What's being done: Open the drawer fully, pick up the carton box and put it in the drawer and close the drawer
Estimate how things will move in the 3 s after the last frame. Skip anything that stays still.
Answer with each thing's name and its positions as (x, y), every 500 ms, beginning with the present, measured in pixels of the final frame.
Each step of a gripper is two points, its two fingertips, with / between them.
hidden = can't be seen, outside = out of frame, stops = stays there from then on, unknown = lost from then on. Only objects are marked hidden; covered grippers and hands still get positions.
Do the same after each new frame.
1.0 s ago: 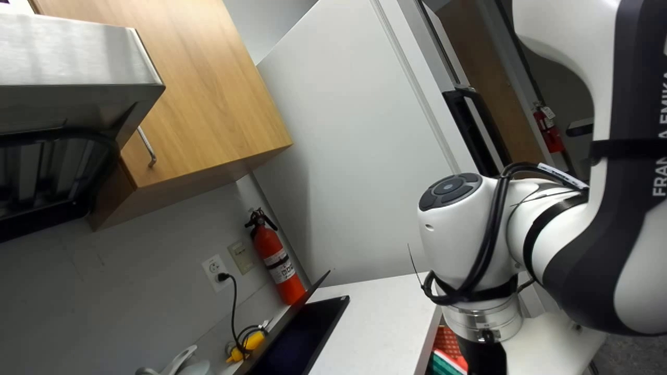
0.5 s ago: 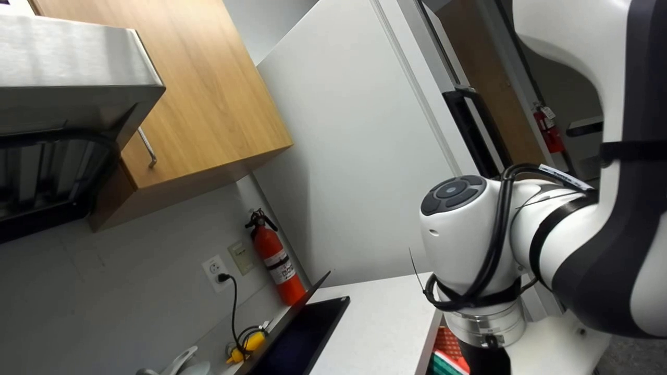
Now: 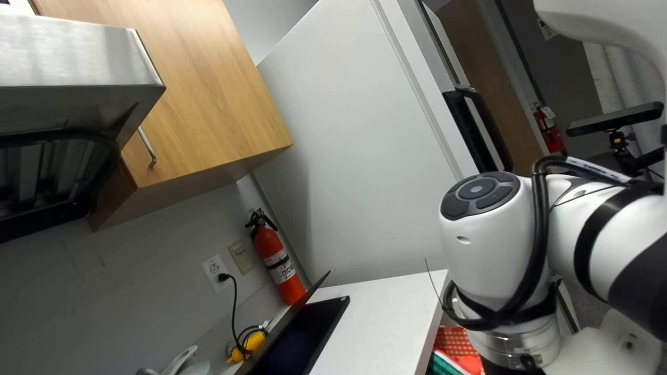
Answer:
gripper: outside outside outside outside (646, 337)/outside (651, 328)/outside (650, 328)/outside

